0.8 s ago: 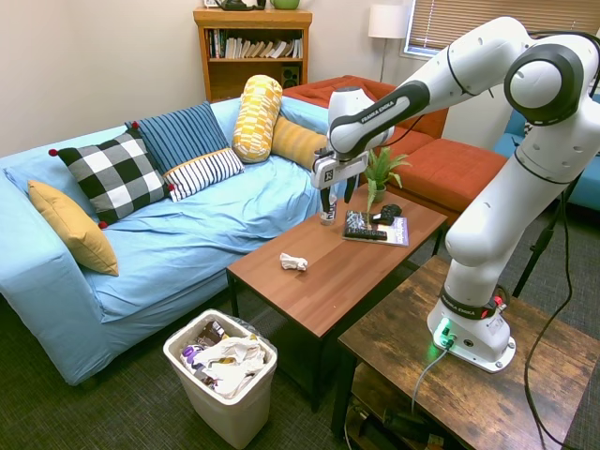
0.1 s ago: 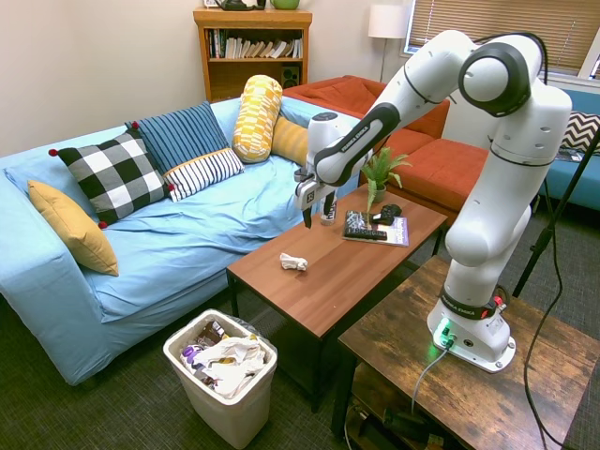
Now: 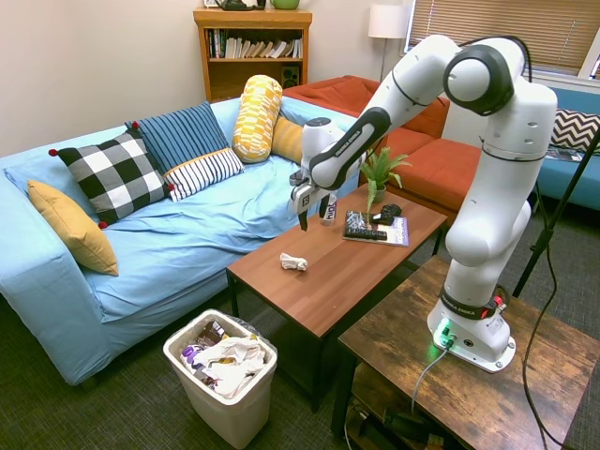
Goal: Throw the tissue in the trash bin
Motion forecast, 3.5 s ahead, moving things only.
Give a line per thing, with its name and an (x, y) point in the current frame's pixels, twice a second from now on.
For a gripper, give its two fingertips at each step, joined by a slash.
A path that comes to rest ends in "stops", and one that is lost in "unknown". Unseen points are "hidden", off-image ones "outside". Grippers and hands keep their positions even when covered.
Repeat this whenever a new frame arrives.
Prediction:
crumpled white tissue: (293, 262) (293, 262) (293, 262) (293, 262) (295, 262) (287, 262) (255, 261) (228, 294)
robot gripper: (305, 231)/(322, 217) (289, 248)/(305, 235) (286, 260)/(302, 246) (286, 268)/(300, 256) (289, 267)/(298, 259) (281, 265)/(284, 260) (247, 263)/(251, 259) (220, 297)/(224, 292)

